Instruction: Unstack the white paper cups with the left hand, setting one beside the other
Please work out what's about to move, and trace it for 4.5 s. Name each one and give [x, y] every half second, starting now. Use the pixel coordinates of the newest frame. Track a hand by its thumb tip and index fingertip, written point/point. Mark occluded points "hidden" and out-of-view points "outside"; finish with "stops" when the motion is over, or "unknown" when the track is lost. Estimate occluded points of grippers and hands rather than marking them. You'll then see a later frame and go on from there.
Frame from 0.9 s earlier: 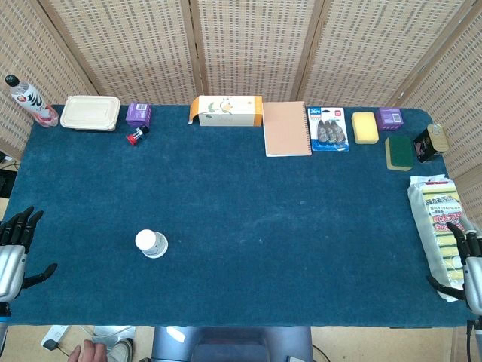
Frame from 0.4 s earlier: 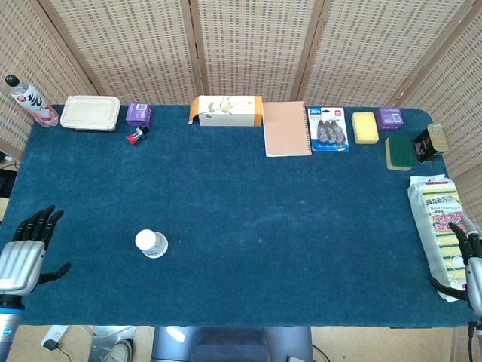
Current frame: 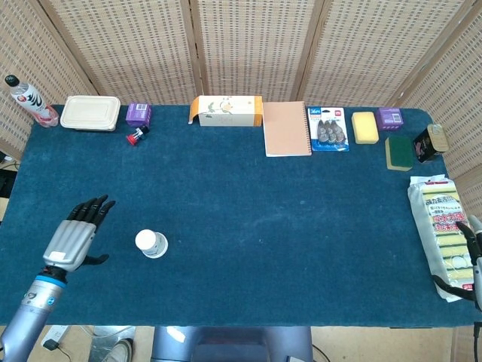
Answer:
white paper cup: [151, 243] [151, 243] [151, 243] [151, 243] [149, 242] [136, 238] [118, 236] [116, 238] [123, 238] [124, 239]
left robot hand: [108, 256]/[114, 201] [131, 260]/[142, 217] [139, 256]/[149, 220] [143, 254]/[153, 228] [142, 252]/[151, 228] [127, 249]/[134, 225] [110, 247]/[115, 223] [109, 248]/[113, 225] [116, 247]/[119, 216] [103, 246]/[100, 194]

